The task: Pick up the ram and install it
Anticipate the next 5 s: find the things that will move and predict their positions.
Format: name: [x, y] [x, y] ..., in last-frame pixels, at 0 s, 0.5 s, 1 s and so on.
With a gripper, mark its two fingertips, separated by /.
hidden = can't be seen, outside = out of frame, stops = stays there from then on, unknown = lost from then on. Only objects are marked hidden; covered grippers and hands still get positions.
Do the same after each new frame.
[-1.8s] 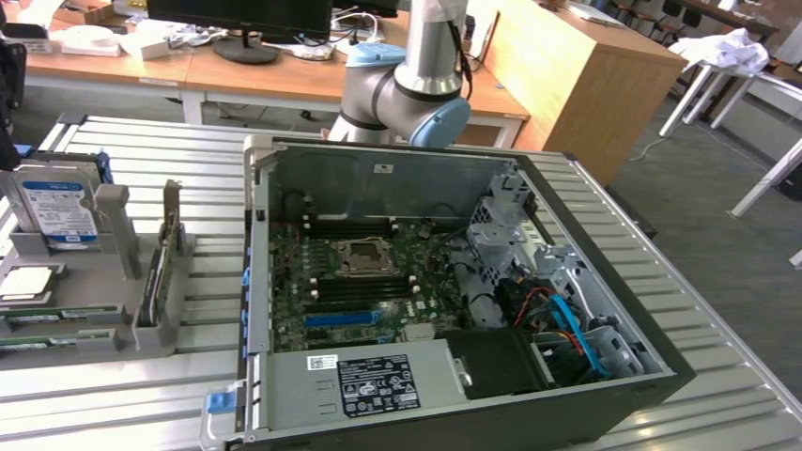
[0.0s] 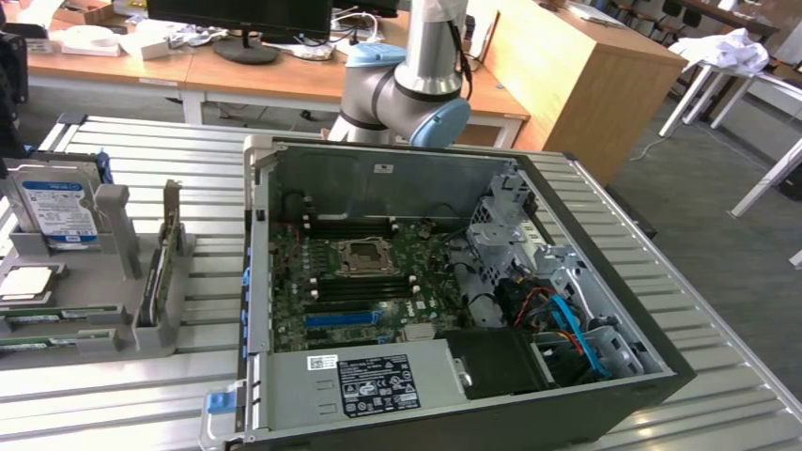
gripper: [12, 158]/outside [11, 158]/outside [11, 158]/outside [9, 161]/outside [6, 165]/outside [2, 170]/outside outside outside outside outside outside

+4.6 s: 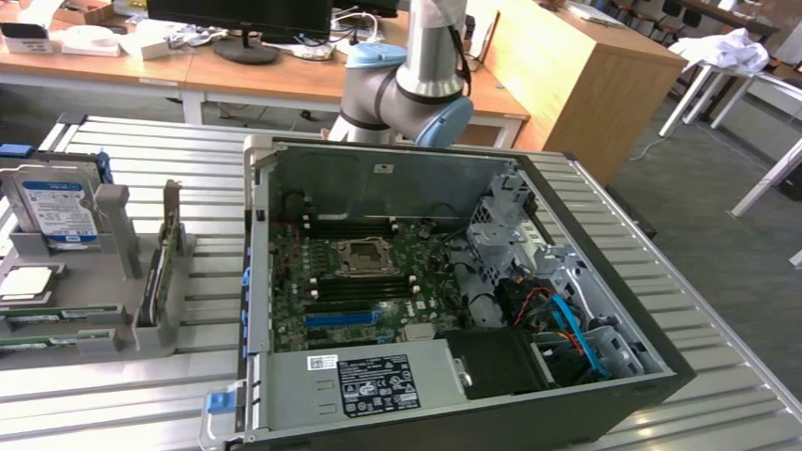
gripper: outside outside outside outside outside outside [4, 224]/outside [8, 231]/outside [11, 238]/outside [14, 244]/outside [17, 250]/[2, 271]

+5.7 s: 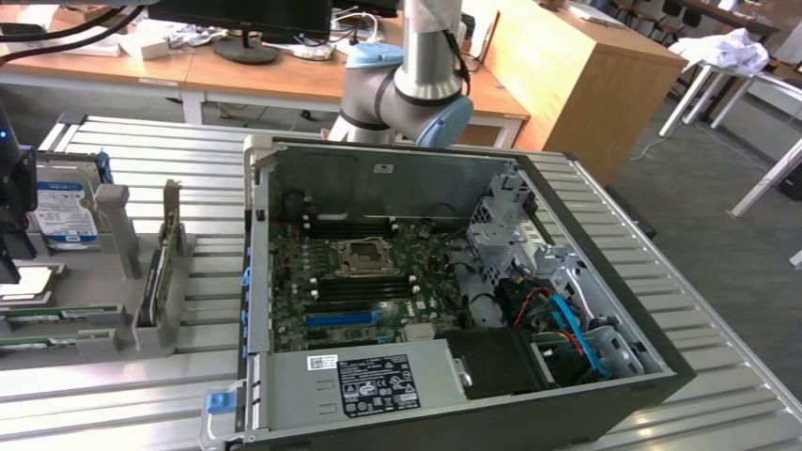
gripper: [22, 259]/[8, 280] [25, 264]/[11, 285] [27, 269]/[14, 290] [30, 274]/[16, 295] [32, 278]/[19, 299] [34, 281]/[21, 302] [36, 285]/[23, 306] [38, 288]/[25, 309] stops

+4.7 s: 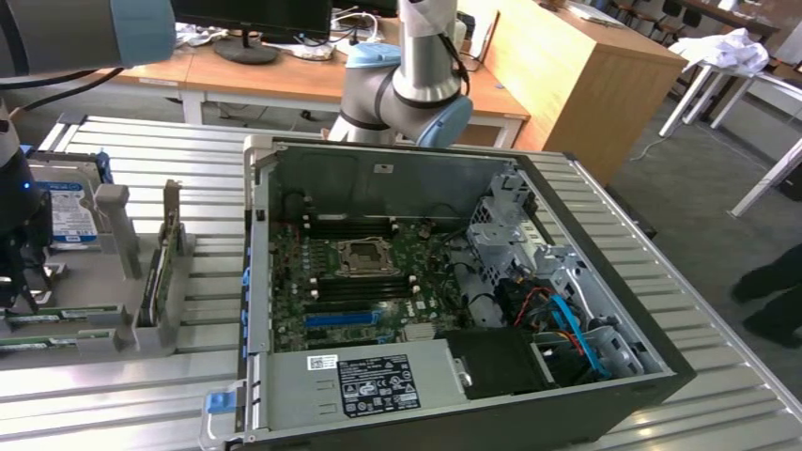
gripper: [38, 291]/[26, 312] [38, 291]/[26, 312] [36, 294]/[25, 315] [34, 298]/[22, 320] [33, 299]/[21, 321] [34, 301]/[22, 322] [36, 304]/[24, 326] [38, 307]/[26, 329] [39, 311]/[28, 332] stops

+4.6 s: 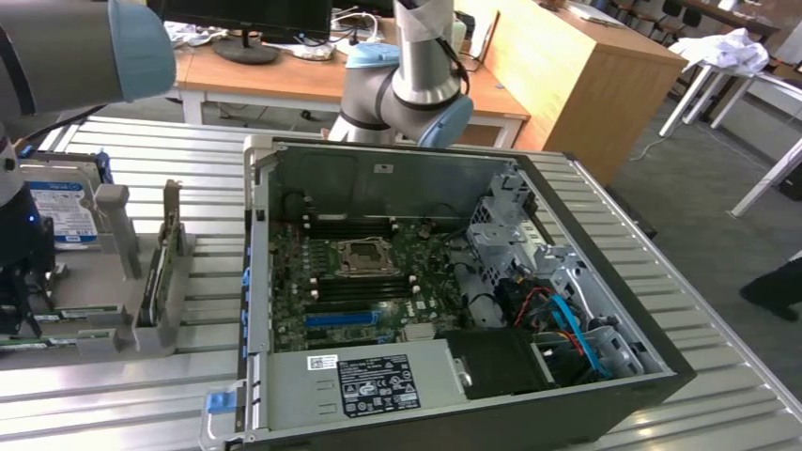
gripper: [41, 314]/[30, 336] [42, 316]/[31, 337] [41, 318]/[30, 340] [42, 320]/[31, 342] [44, 323]/[32, 344] [45, 324]/[33, 346] [46, 324]/[35, 346] [53, 324]/[42, 345] [59, 324]/[48, 345] stops

